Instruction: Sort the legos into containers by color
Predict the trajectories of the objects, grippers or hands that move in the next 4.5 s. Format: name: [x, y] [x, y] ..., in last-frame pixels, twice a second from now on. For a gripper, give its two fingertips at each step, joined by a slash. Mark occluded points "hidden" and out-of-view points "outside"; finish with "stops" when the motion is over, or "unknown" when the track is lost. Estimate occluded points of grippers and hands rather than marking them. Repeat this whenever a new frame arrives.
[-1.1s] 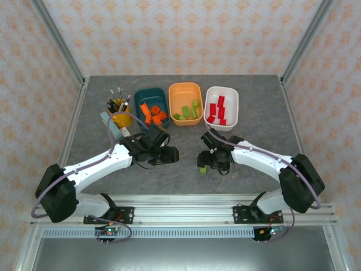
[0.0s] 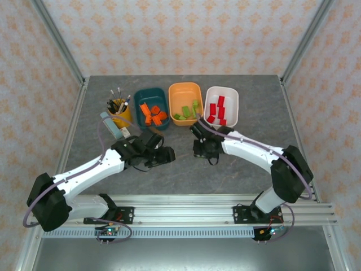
small green lego brick: [200, 155] [191, 139] [183, 124] [177, 111] stops
robot's left gripper: [161, 161]/[173, 157] [160, 130]/[170, 124] [161, 111]/[170, 105] [161, 111]/[171, 104] [150, 115]/[160, 108] [129, 147]/[147, 138] [81, 150]/[103, 139] [90, 147]/[111, 140] [99, 130]/[119, 125] [103, 129]/[123, 125]
robot's right gripper: [199, 154]/[202, 154] [183, 114]/[186, 115] [176, 107]/[179, 108] [173, 109]/[180, 111] [177, 90]/[185, 93] [204, 129]/[223, 132] [243, 125]/[265, 132] [247, 127]/[267, 133] [248, 125]/[267, 131] [247, 124]/[265, 130]

